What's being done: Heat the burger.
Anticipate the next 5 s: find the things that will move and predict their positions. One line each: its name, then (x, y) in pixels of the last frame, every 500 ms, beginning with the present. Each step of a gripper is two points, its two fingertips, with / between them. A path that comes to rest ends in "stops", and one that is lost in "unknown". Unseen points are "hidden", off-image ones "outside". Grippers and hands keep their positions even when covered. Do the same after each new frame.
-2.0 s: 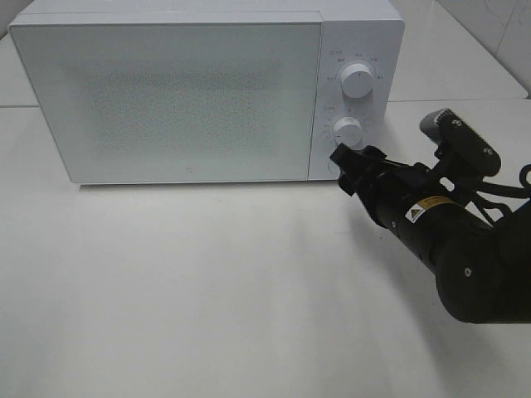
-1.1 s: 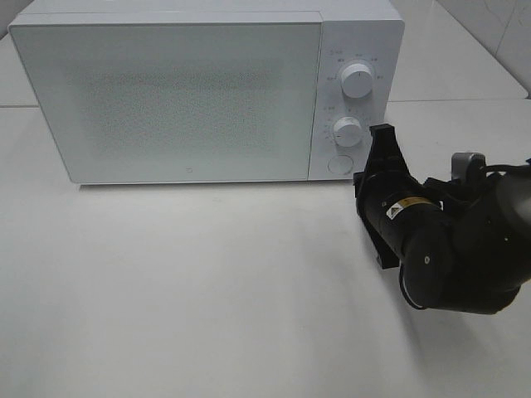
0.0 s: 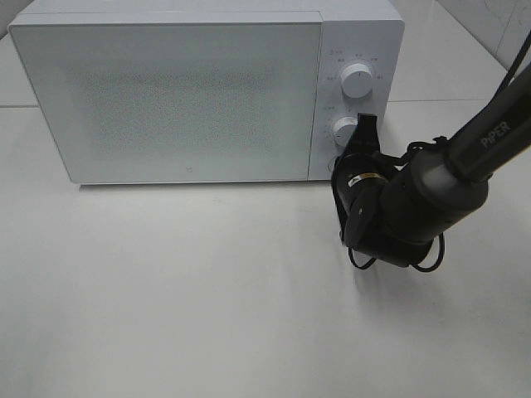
white microwave door: (172, 102) (172, 102) (172, 102) (169, 114) (137, 150) (118, 170) (114, 173) stops
right gripper: (345, 167)/(346, 162) (345, 167)/(346, 161) (341, 167)/(342, 161) (338, 165)/(339, 159) (338, 164)/(339, 158) (338, 164)/(339, 158) (337, 165)/(338, 158) (338, 185)/(340, 177) (345, 203)/(350, 196) (371, 226)/(374, 218) (395, 232)/(402, 229)

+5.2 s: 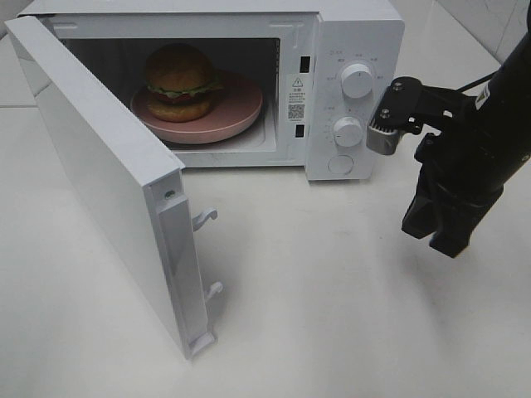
right gripper: (405, 231)/(413, 230) (391, 232)/(389, 221) (365, 212)/(361, 205) (328, 191)/(326, 187) (282, 171)/(279, 167) (248, 162)/(245, 154) (226, 160)/(225, 140) (218, 156)/(217, 123) (218, 147)/(217, 120) (220, 134)/(219, 125) (224, 138)/(222, 129)

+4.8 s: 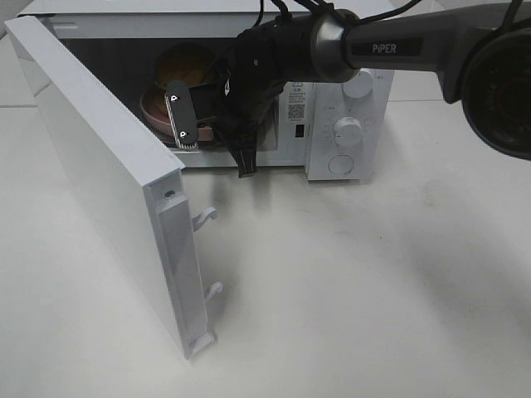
pink plate: (205, 104) (201, 116) (201, 126) (201, 135) (223, 159) (257, 176) (293, 184) (342, 200) (432, 183) (510, 174) (529, 164)
burger with lettuce: (189, 81) (184, 94) (183, 105) (185, 116) (206, 136) (239, 148) (274, 151) (314, 164) (402, 135) (504, 130) hidden
right gripper: (224, 133)/(223, 124) (223, 145)/(221, 137) (227, 157)/(225, 148) (234, 168)/(232, 159) (261, 195)/(258, 186) (302, 215)/(299, 206) (342, 240)/(337, 230) (396, 260)/(389, 250) (480, 257)/(470, 235) outside outside

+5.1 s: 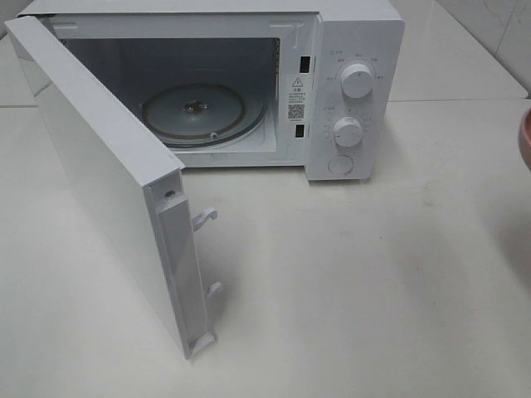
pink plate: (529, 162) hidden hidden hidden hidden (529, 286) stops
right gripper: outside outside outside (529, 321)/(529, 309) (524, 318)/(523, 308) (508, 311)/(519, 297) (497, 305)/(528, 286) (513, 307)/(529, 284) outside outside outside

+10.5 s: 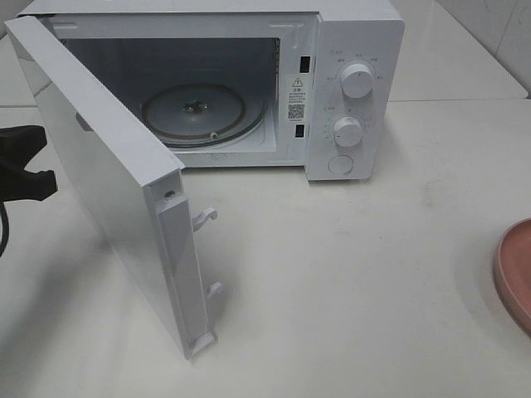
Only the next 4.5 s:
white microwave door: (114, 173) (150, 138) (172, 108) (172, 106) stops
left gripper: (40, 131)/(45, 137) (102, 115)/(108, 120) (160, 95)/(166, 100) (207, 79)/(212, 83) (250, 84)/(256, 88) (250, 92)/(256, 95) (233, 141)/(240, 145) (210, 201)/(217, 206) (122, 228)/(128, 234) outside

